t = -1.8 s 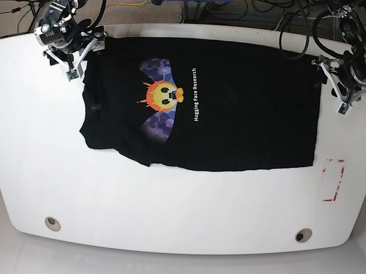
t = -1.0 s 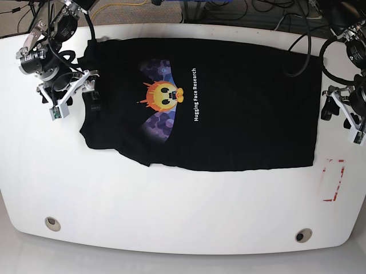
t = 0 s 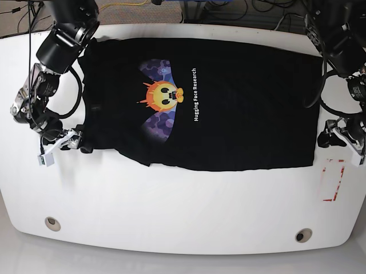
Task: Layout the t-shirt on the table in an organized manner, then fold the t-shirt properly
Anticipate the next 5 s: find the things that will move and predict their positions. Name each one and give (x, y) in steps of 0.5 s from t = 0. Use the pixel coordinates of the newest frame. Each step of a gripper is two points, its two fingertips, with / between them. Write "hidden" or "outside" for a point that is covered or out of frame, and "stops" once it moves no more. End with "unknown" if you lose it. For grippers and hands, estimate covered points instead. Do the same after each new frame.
black printed t-shirt: (201, 103) (201, 103) (202, 103) (203, 103) (203, 102) (203, 101) (203, 101) (203, 101) (201, 100) (202, 98) (208, 98)
robot's left gripper: (337, 148)/(322, 149) (339, 155)/(323, 157) (339, 155)/(323, 156) (323, 155)/(309, 157) (311, 160)/(297, 165) (328, 160)/(314, 164) (326, 152)/(311, 156) (318, 153)/(303, 157) (290, 159)/(287, 160) (288, 159)/(287, 159) (308, 167)/(307, 167)
robot's right gripper: (90, 153)/(71, 151) (100, 151)/(82, 149) (117, 149)/(99, 149) (117, 141)/(114, 141) (118, 136)/(115, 136) (118, 136)/(116, 136) (118, 135)/(116, 136) (118, 135)/(115, 136) (118, 136)/(115, 136) (117, 131)/(115, 131) (109, 127)/(107, 128)

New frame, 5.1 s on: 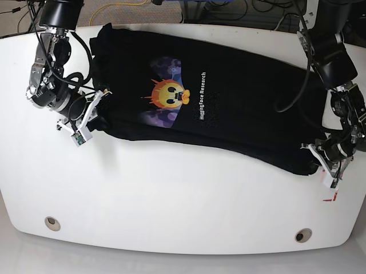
black printed t-shirt: (210, 98) (194, 141) (188, 234) (192, 258) (177, 191) (176, 148) (178, 111) (177, 108) (178, 105) stops
robot's left gripper: (308, 168)/(308, 168) (311, 204)/(310, 204) outside outside (324, 216)/(324, 215) (315, 119)/(314, 119) (311, 99)/(311, 98) (310, 99)/(309, 99) (311, 102)/(296, 96) (332, 126)/(311, 117) (301, 138)/(281, 128)
robot's right gripper: (107, 128)/(106, 129) (80, 177)/(78, 178) (40, 268)/(39, 269) outside (45, 180)/(44, 180) (80, 93)/(79, 94) (83, 81)/(82, 81) (82, 75)/(79, 76) (94, 75)/(64, 85) (89, 81)/(59, 90) (80, 89)/(62, 93)

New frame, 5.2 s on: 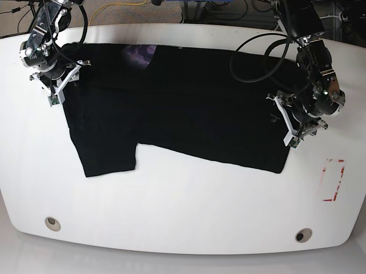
black printed t-shirt: (178, 105) (180, 114) (184, 129) (188, 136) (190, 137) (191, 137) (191, 137) (190, 137) (188, 136) (185, 132) (184, 130)
robot's left gripper: (289, 131)/(272, 122) (287, 127)/(272, 120) (289, 139)/(274, 134) (291, 140)/(276, 136) (305, 139)/(289, 136) (312, 136)/(296, 132) stops
robot's right gripper: (79, 86)/(66, 88) (76, 100)/(65, 101) (92, 131)/(81, 132) (96, 150)/(86, 152) (75, 158)/(54, 163) (87, 126)/(62, 132) (98, 121)/(74, 125) (88, 121)/(84, 122) (80, 114)/(77, 115) (84, 98)/(81, 99) (86, 94)/(80, 96)

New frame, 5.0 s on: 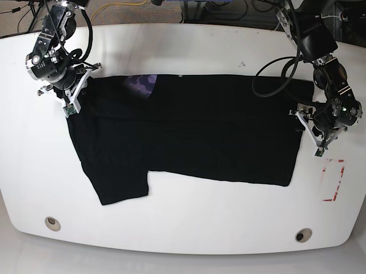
black printed t-shirt: (184, 130) (184, 130) (184, 130) (186, 130) (188, 130) (190, 129) stops
robot's left gripper: (311, 136)/(295, 131) (324, 127)/(306, 125) (320, 116)/(301, 113) (317, 113)/(299, 110) (308, 112)/(306, 111) (315, 118)/(313, 118) (319, 117)/(310, 115) (317, 113)/(311, 112) (334, 120)/(318, 120) (327, 117)/(312, 118) (325, 118)/(311, 120)
robot's right gripper: (85, 94)/(80, 96) (93, 98)/(77, 103) (97, 101)/(82, 105) stops

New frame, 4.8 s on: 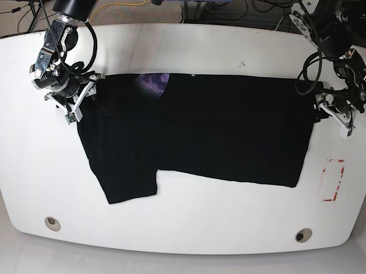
robot's left gripper: (326, 117)/(312, 119) (317, 123)/(307, 124) (318, 125)/(308, 125) (315, 125)/(311, 125) (320, 123)/(316, 123) (321, 122)/(316, 122) (314, 122)/(310, 121) (312, 120)/(311, 120) (312, 120)/(311, 120) (309, 121)/(308, 121) (308, 121)/(308, 121)
robot's right gripper: (97, 99)/(81, 103) (97, 99)/(81, 103) (97, 99)/(81, 103) (97, 99)/(81, 103) (97, 100)/(81, 104) (97, 100)/(81, 104) (97, 100)/(81, 104) (97, 100)/(81, 104) (91, 101)/(87, 103) (89, 102)/(87, 103) (95, 105)/(79, 109)

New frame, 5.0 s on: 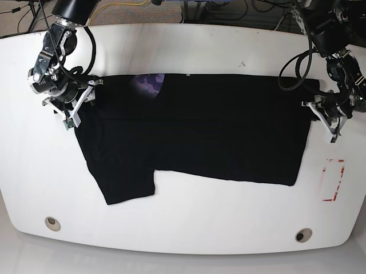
black printed t-shirt: (190, 129) (189, 129) (187, 130) (186, 131) (186, 130) (186, 128) (187, 127) (186, 123) (186, 120) stops
robot's left gripper: (308, 121)/(308, 121) (308, 121)/(308, 121) (308, 121)/(307, 121) (308, 125)/(308, 125) (311, 125)/(311, 125) (319, 125)/(319, 125) (322, 118)/(322, 118) (319, 114)/(318, 114) (317, 105)/(316, 104) (324, 108)/(309, 101) (331, 136)/(314, 129)
robot's right gripper: (95, 105)/(79, 109) (93, 110)/(78, 112) (86, 113)/(84, 114) (80, 114)/(79, 115) (77, 108)/(76, 108) (80, 94)/(79, 95) (82, 83)/(81, 84) (83, 76)/(82, 76) (89, 67)/(75, 71) (89, 68)/(71, 73) (85, 94)/(67, 98)

